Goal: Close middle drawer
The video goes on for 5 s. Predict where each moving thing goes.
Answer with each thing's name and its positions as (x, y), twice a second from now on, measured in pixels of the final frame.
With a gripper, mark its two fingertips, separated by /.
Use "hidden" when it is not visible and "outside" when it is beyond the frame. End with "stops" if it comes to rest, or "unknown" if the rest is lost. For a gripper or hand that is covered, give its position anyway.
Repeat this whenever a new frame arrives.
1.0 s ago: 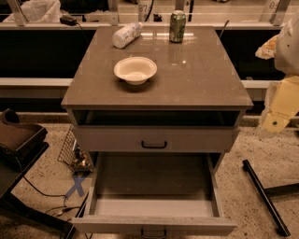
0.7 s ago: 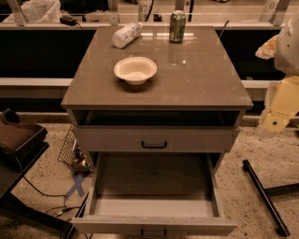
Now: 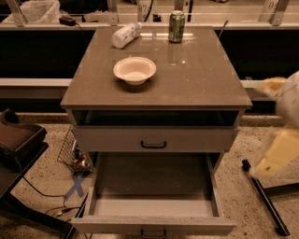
grey drawer with black handle: (154, 195) (154, 195) (154, 195) (154, 195) (154, 195) (154, 195) (154, 195) (154, 195) (154, 195) (154, 185) (154, 175)
robot gripper: (256, 87)/(252, 174) (222, 150)/(220, 186) (209, 176)/(208, 191) (207, 184)/(206, 192) (205, 197)/(205, 203) (200, 221)/(199, 227) (193, 235)/(193, 237) (188, 237)/(189, 237) (180, 232)/(180, 236) (176, 225)/(176, 229) (169, 215)/(169, 219)

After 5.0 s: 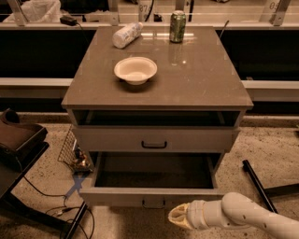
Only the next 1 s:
robot gripper: (169, 215)/(169, 219) (164, 207)/(165, 211) (160, 200)/(161, 203)

